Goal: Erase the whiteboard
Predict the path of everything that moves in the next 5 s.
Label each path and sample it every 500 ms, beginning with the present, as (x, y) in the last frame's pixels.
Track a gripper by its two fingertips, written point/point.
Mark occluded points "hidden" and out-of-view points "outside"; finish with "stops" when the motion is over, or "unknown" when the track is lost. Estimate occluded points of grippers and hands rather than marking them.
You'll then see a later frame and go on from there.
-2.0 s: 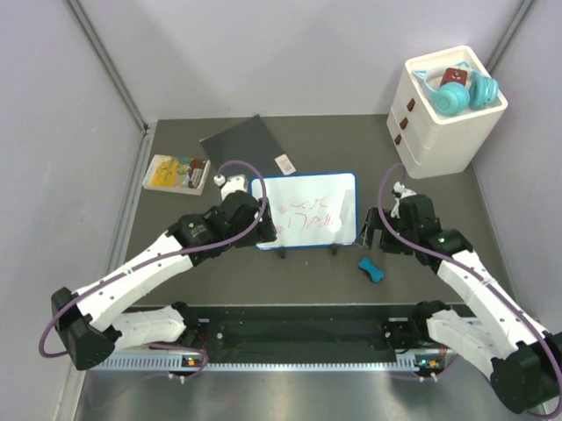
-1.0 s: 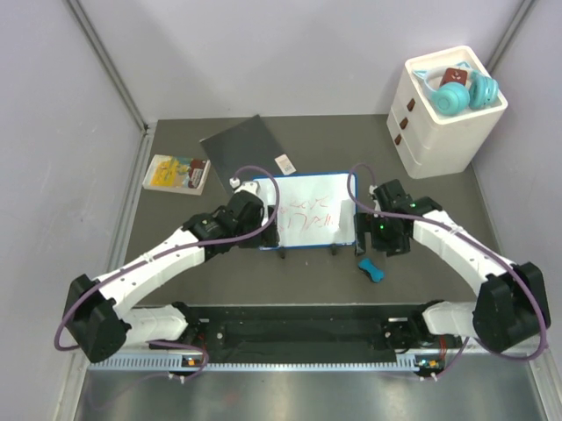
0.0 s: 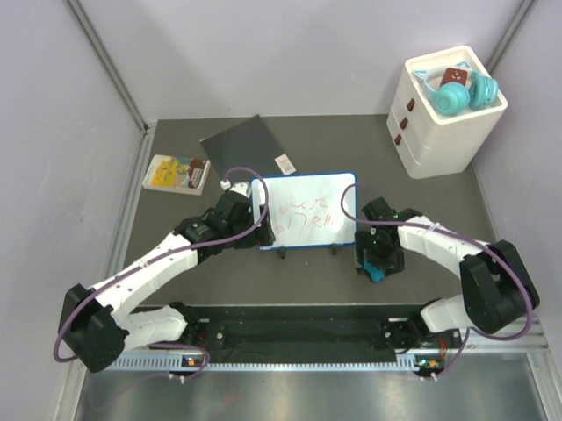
blue bone-shaped eraser: (371, 269) (366, 268) (367, 267) (367, 261) (361, 248) (348, 234) (339, 223) (334, 217) stops
robot's left gripper: (244, 241)/(272, 239) (244, 243)/(272, 241) (241, 243)/(269, 240) (233, 236)/(259, 229) (235, 240)/(252, 232) (246, 243)/(256, 238) (256, 247)/(262, 242) (260, 247)/(265, 244) (261, 248)/(264, 246) (261, 242)/(268, 238) (265, 242)/(267, 241)
robot's right gripper: (359, 272)/(383, 273) (364, 276)/(371, 276) (364, 273)/(371, 274) (367, 272)/(373, 273) (363, 256)/(369, 257) (346, 239)/(352, 240) (338, 229)/(344, 230) (334, 222)/(339, 223) stops

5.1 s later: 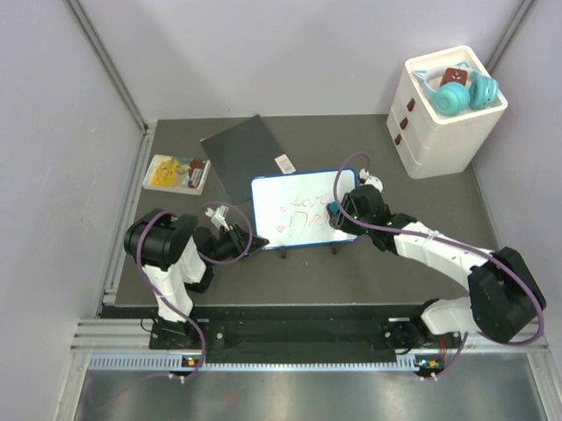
blue bone-shaped eraser: (335, 214) (316, 218) (293, 219) (310, 210) hidden hidden (314, 197) (332, 195) (324, 199) (293, 206) hidden
robot's right gripper: (332, 221)/(338, 222) (312, 226)/(318, 226) (292, 227)/(298, 227) (306, 219)/(312, 220) (279, 234)/(286, 233) (273, 226)/(279, 225) (318, 205)/(324, 206) (334, 204)/(340, 206) (334, 208)/(340, 210) (297, 214)/(303, 215) (283, 214)/(289, 214)

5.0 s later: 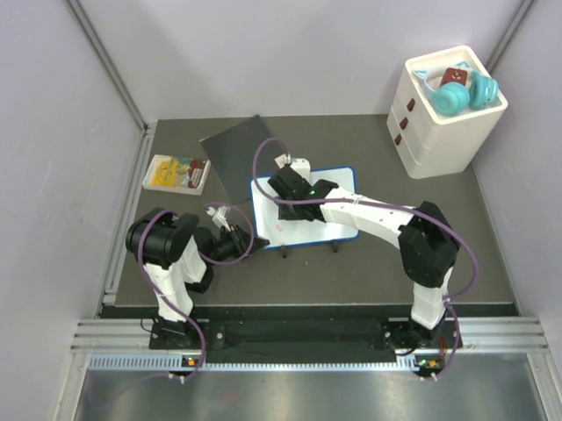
blue bone-shaped eraser: hidden (259, 226) hidden hidden hidden hidden hidden hidden hidden (286, 183) hidden
robot's right gripper: (283, 214)/(289, 214) (266, 237)/(272, 236) (297, 223)/(303, 223) (300, 226)/(306, 227) (289, 241)/(295, 241) (279, 209)/(285, 209) (276, 218)/(283, 218) (274, 230)/(281, 230) (281, 217)/(287, 217) (290, 187)/(297, 188) (276, 198)/(283, 198)

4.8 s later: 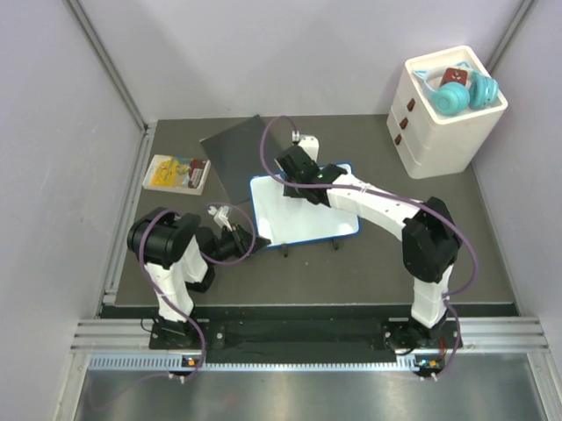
blue bone-shaped eraser: (286, 181) hidden hidden (300, 190) hidden hidden hidden hidden (385, 225) stops
robot's left gripper: (268, 242)/(269, 241) (268, 242)/(270, 242) (268, 242)/(270, 242) (268, 242)/(270, 242) (269, 241)/(271, 241) (263, 222)/(271, 225) (245, 223)/(259, 225) (243, 232)/(257, 233) (249, 236)/(260, 237) (254, 236)/(262, 237) (258, 236)/(264, 237)
robot's right gripper: (288, 188)/(295, 189) (274, 207)/(280, 207) (293, 200)/(299, 201) (306, 196)/(312, 197) (324, 194)/(330, 195) (346, 193)/(353, 195) (363, 206)/(369, 208) (391, 214)/(397, 218) (371, 213)/(394, 226) (364, 208)/(385, 219) (358, 205)/(374, 213)

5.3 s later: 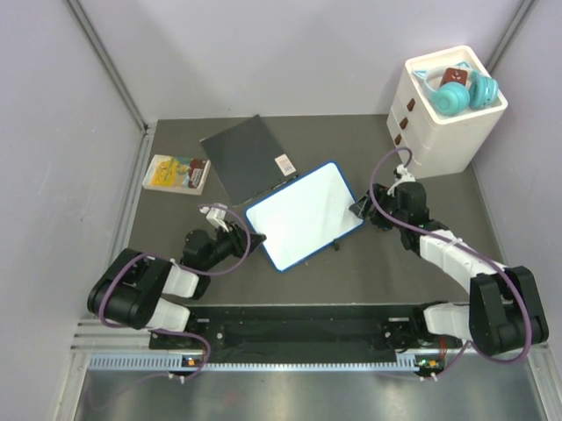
blue-framed whiteboard: (305, 216) (307, 214) (309, 212) (312, 210) (309, 207) (307, 202) stops
robot's left gripper: (261, 236)/(265, 236) (263, 232)/(265, 232) (267, 221)/(268, 221) (268, 215)/(269, 216) (264, 207)/(265, 207) (260, 202)/(261, 202) (261, 190)/(262, 191) (260, 193)/(261, 193) (258, 199)/(259, 199) (246, 204)/(259, 205) (222, 190)/(243, 189)

